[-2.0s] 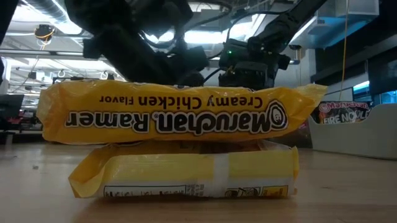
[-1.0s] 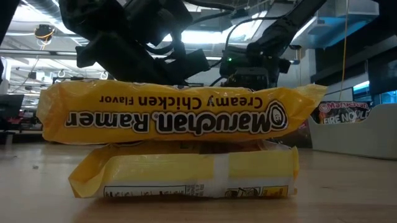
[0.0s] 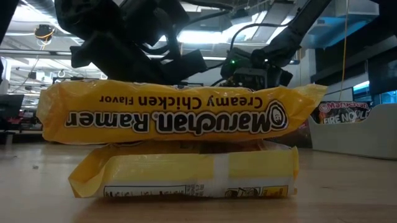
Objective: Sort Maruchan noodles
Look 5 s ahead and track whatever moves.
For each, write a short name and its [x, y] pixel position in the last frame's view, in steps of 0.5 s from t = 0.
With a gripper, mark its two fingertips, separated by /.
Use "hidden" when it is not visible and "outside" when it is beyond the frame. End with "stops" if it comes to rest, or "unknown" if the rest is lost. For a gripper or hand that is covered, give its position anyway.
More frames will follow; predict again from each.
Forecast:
yellow ramen packet with nutrition label: [187, 169] [196, 174] [196, 173] [193, 171] [194, 172] [194, 172] [194, 172] [194, 172] [195, 172] stops
robot's left gripper: [199, 148]/[207, 156] [200, 143]/[208, 152] [202, 139]/[209, 149] [201, 136]/[208, 147] [201, 137]/[208, 148] [201, 136]/[208, 147] [203, 137]/[210, 148] [202, 141]/[208, 152] [203, 136]/[209, 148] [203, 118]/[207, 130] [190, 125]/[194, 135]
robot's right gripper: [231, 127]/[236, 149] [229, 120]/[233, 145] [232, 111]/[235, 138] [233, 120]/[239, 140] [228, 118]/[234, 136] [229, 136]/[238, 146] [234, 138]/[242, 155] [228, 126]/[234, 150] [225, 116]/[231, 144] [219, 105]/[224, 131] [235, 129]/[243, 148]

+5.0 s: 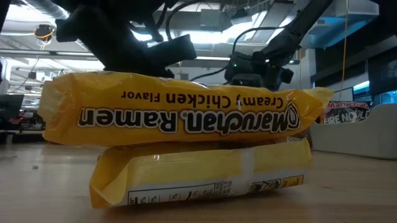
black and red Fire Noodle packet: hidden hidden hidden hidden [295, 79] [326, 92] [356, 106] [350, 114] [346, 120] [345, 122] [346, 123]
robot's left gripper: [190, 125]/[194, 135] [185, 145]/[190, 157] [189, 139]/[194, 153] [183, 113]/[185, 125] [179, 105]/[180, 116] [182, 105]/[183, 116] [182, 105]/[183, 116] [182, 105]/[184, 115] [182, 107]/[183, 117] [182, 106]/[183, 117] [185, 106]/[186, 116]
robot's right gripper: [235, 129]/[243, 148] [218, 130]/[226, 154] [208, 113]/[213, 135] [219, 111]/[221, 119] [294, 74]/[291, 80] [358, 71]/[354, 74] [363, 107]/[358, 109] [348, 119]/[343, 119] [356, 123]/[345, 122] [340, 111]/[332, 107] [335, 98]/[329, 98]

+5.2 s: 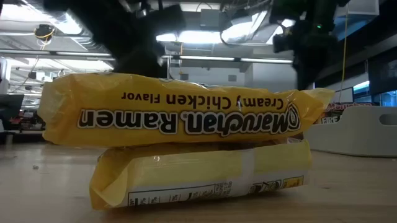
robot's left gripper: [185, 101]/[186, 110] [139, 76]/[145, 78] [123, 117]/[135, 117] [136, 134]/[145, 134] [164, 111]/[164, 110] [134, 120]/[138, 121] [117, 135]/[122, 137] [113, 139]/[115, 145] [118, 133]/[122, 139] [132, 120]/[138, 122] [116, 129]/[117, 128]
robot's right gripper: [304, 93]/[301, 94] [237, 70]/[236, 77] [232, 96]/[232, 100] [234, 98]/[233, 102] [233, 95]/[231, 100] [221, 89]/[223, 98] [185, 111]/[194, 118] [160, 126]/[168, 128] [175, 135]/[183, 137] [199, 114]/[204, 115] [191, 135]/[199, 131]

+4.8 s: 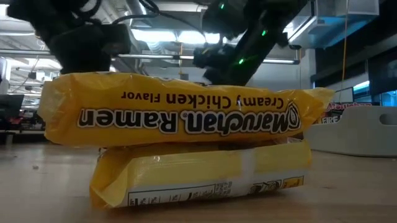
robot's left gripper: [121, 115]/[121, 111] [120, 140]/[124, 144] [141, 128]/[148, 133] [136, 100]/[139, 98] [141, 138]/[145, 143] [131, 141]/[134, 151] [131, 140]/[134, 150] [134, 137]/[137, 148] [138, 126]/[140, 135] [127, 84]/[124, 83] [128, 77]/[126, 74]
robot's right gripper: [197, 122]/[204, 120] [197, 147]/[203, 142] [207, 145]/[211, 141] [195, 111]/[201, 115] [184, 132]/[191, 138] [175, 117]/[182, 131] [169, 126]/[178, 147] [161, 114]/[169, 140] [160, 118]/[164, 132] [185, 101]/[186, 110] [260, 57]/[258, 64]

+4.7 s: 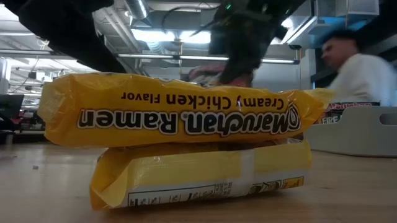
black and red Fire Noodle packet: [220, 85] [291, 73] [359, 74] [366, 107] [362, 118] [358, 121] [356, 122] stops
robot's left gripper: [127, 76]/[125, 73] [128, 76]/[127, 73] [133, 75]/[133, 74] [135, 77]/[137, 75] [135, 76]/[137, 75] [135, 78]/[135, 76] [134, 79]/[134, 77] [134, 79]/[134, 77] [142, 73]/[142, 66] [59, 11]/outside outside
robot's right gripper: [220, 83]/[219, 91] [291, 53]/[288, 60] [367, 70]/[362, 75] [375, 104]/[370, 106] [368, 119]/[363, 119] [352, 121]/[347, 120] [353, 122]/[344, 118] [350, 103]/[343, 101] [319, 73]/[315, 80] [288, 19]/[264, 49] outside/[258, 46]

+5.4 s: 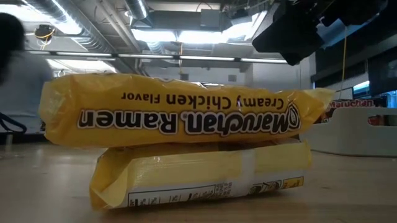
robot's left gripper: outside outside outside outside outside [36, 113]/[29, 109] outside outside outside [111, 117]/[102, 124] [60, 93]/[35, 89]
robot's right gripper: outside/[262, 45] [290, 2]/[258, 47] outside/[256, 44] outside/[249, 31] outside/[248, 29] outside/[244, 20] outside/[245, 19] outside/[242, 21] outside/[228, 37] [203, 59]/[202, 77] [200, 63]/[199, 78]

